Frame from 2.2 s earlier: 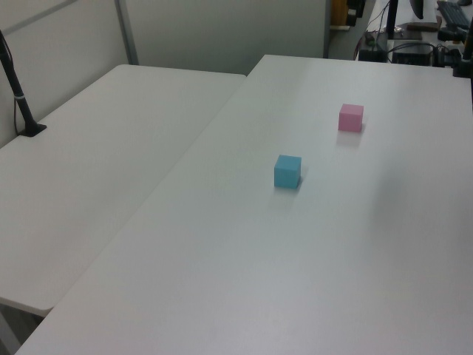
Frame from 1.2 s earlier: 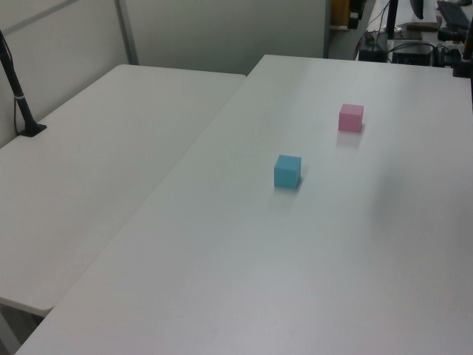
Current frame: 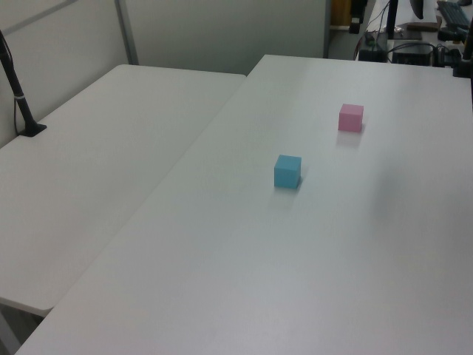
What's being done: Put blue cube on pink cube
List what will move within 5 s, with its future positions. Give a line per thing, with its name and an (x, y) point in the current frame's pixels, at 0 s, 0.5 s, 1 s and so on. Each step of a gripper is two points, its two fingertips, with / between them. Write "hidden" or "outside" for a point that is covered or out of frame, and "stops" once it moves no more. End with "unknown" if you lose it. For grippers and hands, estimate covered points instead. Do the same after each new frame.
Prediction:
blue cube: (287, 172) (287, 172) (287, 172) (287, 172) (287, 172) (287, 172) (287, 172) (288, 171) (287, 169) (289, 149) (301, 114)
gripper: (358, 24)/(354, 34) (347, 41)/(342, 51) (325, 68)/(319, 79) (311, 99)/(305, 112) (302, 122)/(295, 139) (299, 139)/(292, 157) (298, 150)/(292, 170) (299, 157)/(294, 175) (298, 163)/(295, 176) (296, 146)/(292, 159) (317, 98)/(312, 109)

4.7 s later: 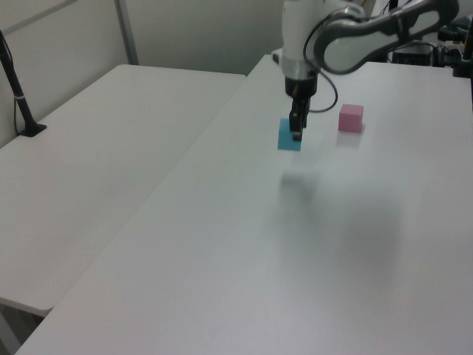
blue cube: (290, 135) (309, 99) (328, 70) (350, 57) (368, 54) (364, 68) (360, 81) (355, 91) (354, 96) (354, 96) (357, 99)
gripper: (302, 129)/(297, 141) (328, 81)/(322, 91) (341, 65)/(334, 75) (362, 51)/(359, 60) (383, 50)/(377, 57) (376, 66)/(371, 74) (372, 78)/(367, 86) (366, 87)/(361, 95) (366, 92)/(361, 100) stops

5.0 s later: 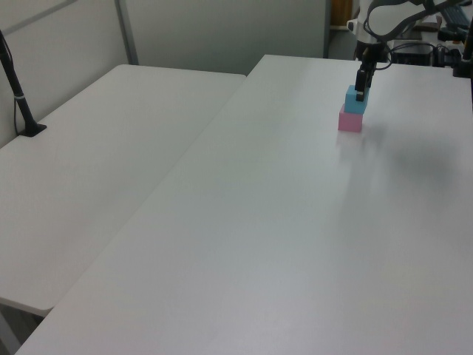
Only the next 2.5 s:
gripper: (367, 88)/(360, 101) (370, 84)/(362, 97) (377, 48)/(361, 59) (367, 34)/(351, 45) (353, 37)/(342, 49) (352, 38)/(341, 50)

